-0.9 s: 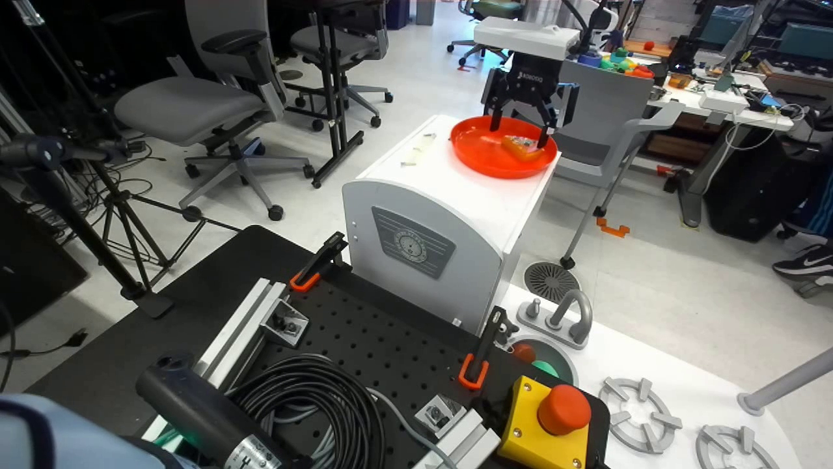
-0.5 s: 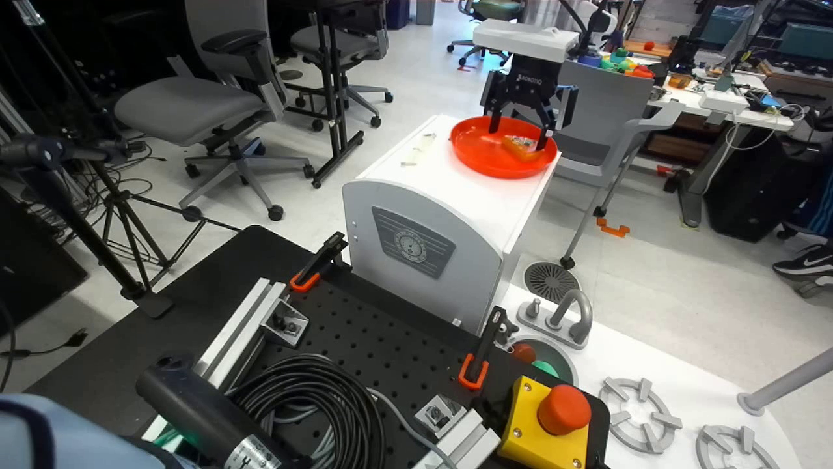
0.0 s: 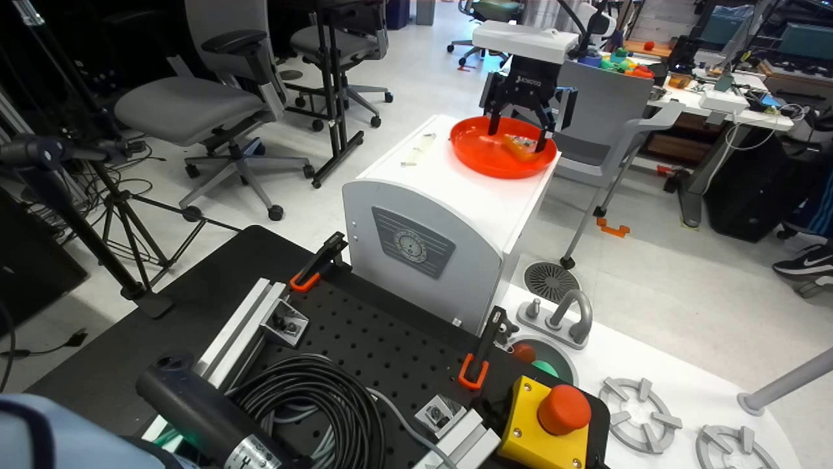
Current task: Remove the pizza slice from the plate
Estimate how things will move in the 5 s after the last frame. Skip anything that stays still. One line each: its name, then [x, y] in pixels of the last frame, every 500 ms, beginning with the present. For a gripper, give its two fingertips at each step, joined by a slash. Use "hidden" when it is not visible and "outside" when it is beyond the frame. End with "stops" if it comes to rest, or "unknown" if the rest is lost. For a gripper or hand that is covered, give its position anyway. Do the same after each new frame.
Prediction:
toy pizza slice: [521, 147] [521, 147] [521, 147] [520, 147] [519, 147] [521, 141] [518, 132] [509, 125] [501, 131] [493, 145] [485, 158]
gripper: [537, 151]/[493, 137] [539, 153]/[495, 138] [542, 154]/[498, 139] [538, 155]/[500, 142] [537, 155]/[501, 143] [539, 152]/[503, 139] [539, 135]/[503, 123] [528, 129]/[493, 115] [509, 137]/[475, 121] [500, 151]/[465, 134] [500, 167]/[464, 151]

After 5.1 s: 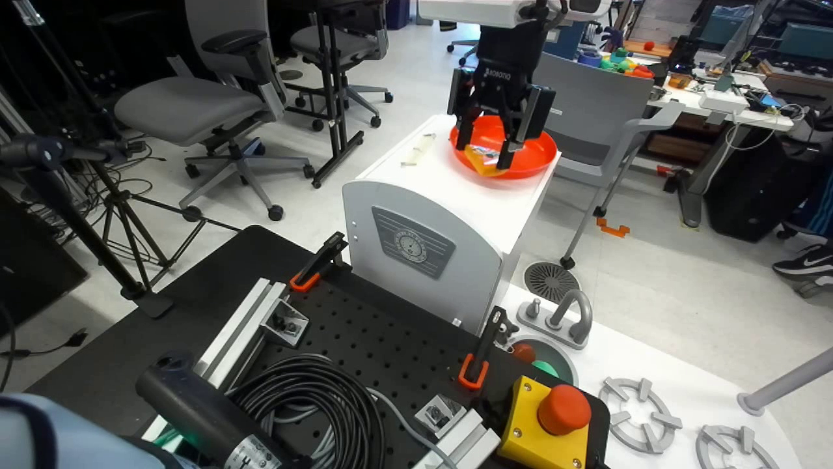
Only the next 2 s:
toy pizza slice: [484, 160] [479, 170] [480, 193] [482, 205] [482, 205]
gripper: [501, 168]/[464, 152] [496, 179]/[458, 163] [499, 181]/[454, 161] [501, 179]/[456, 159] [512, 148]/[468, 127]

